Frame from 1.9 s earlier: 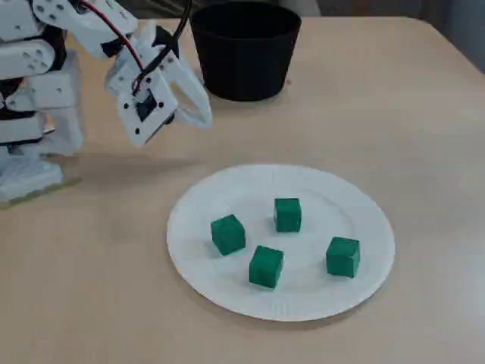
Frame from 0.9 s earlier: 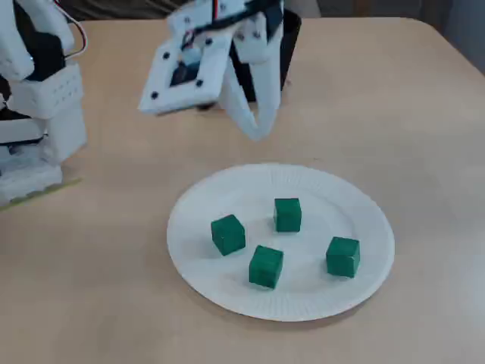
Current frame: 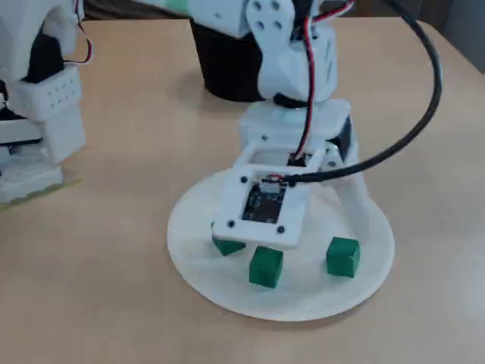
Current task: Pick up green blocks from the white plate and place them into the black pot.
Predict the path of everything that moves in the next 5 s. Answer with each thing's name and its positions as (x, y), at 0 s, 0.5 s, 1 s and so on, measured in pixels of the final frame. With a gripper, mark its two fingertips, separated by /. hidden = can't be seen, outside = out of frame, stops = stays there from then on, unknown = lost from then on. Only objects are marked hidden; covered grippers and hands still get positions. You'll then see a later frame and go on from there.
green block: (343, 257) (343, 257) (358, 261) (362, 197) (313, 40) hidden (246, 2) hidden hidden hidden hidden
gripper: (298, 235)/(362, 243) (313, 245)/(378, 257) (338, 268)/(360, 273) (371, 228)/(395, 228) (291, 57)/(310, 52) outside (245, 7)/outside (246, 18)/(262, 6) (246, 98)/(247, 98) (212, 212)/(213, 212) (226, 240)/(297, 253)

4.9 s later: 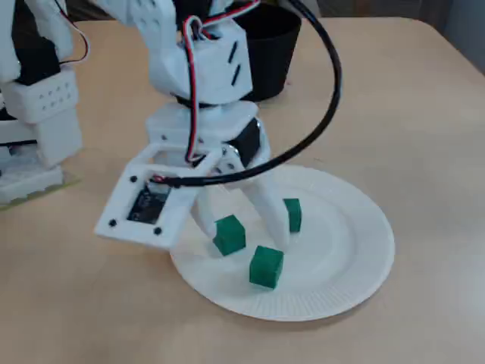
green block: (266, 267) (266, 267) (272, 256) (284, 165) (297, 39) hidden hidden hidden hidden hidden hidden
gripper: (218, 238)/(282, 250) (240, 255)/(309, 271) (250, 272)/(272, 279) (316, 179)/(339, 175) (278, 0)/outside outside outside (262, 69)/(262, 69) (200, 150)/(200, 150) (169, 178)/(191, 203) (202, 199)/(241, 228)

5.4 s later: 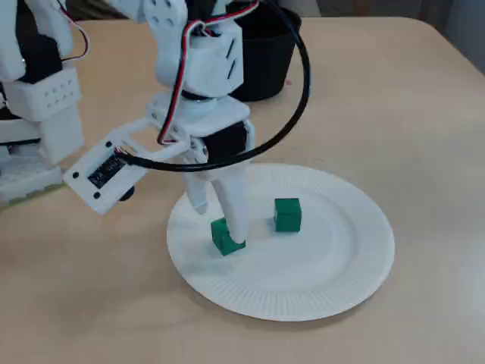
green block: (228, 234) (246, 195) (315, 58) hidden hidden hidden hidden hidden hidden hidden hidden
gripper: (205, 216)/(239, 243) (223, 235)/(235, 244) (326, 133)/(343, 124) outside outside (237, 16)/outside (262, 35)/(262, 35) (224, 135)/(224, 135) (235, 169)/(235, 169) (242, 179)/(269, 173) (249, 206)/(308, 195)

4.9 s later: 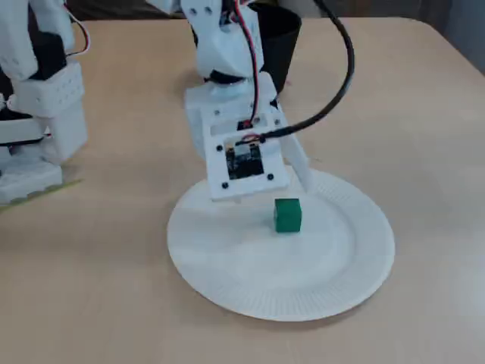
green block: (288, 215) (288, 215) (288, 215) hidden hidden hidden hidden (258, 45) hidden hidden hidden
gripper: (246, 200)/(305, 189) (269, 216)/(324, 207) (270, 222)/(318, 217) (279, 219)/(298, 217) outside outside outside outside outside (197, 34)/(197, 34) (189, 91)/(189, 91)

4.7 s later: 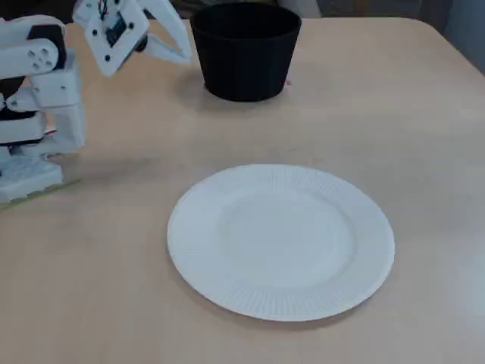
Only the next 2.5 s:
gripper: (191, 62)/(191, 62) (189, 107)/(189, 107) (188, 129)/(189, 129) stops

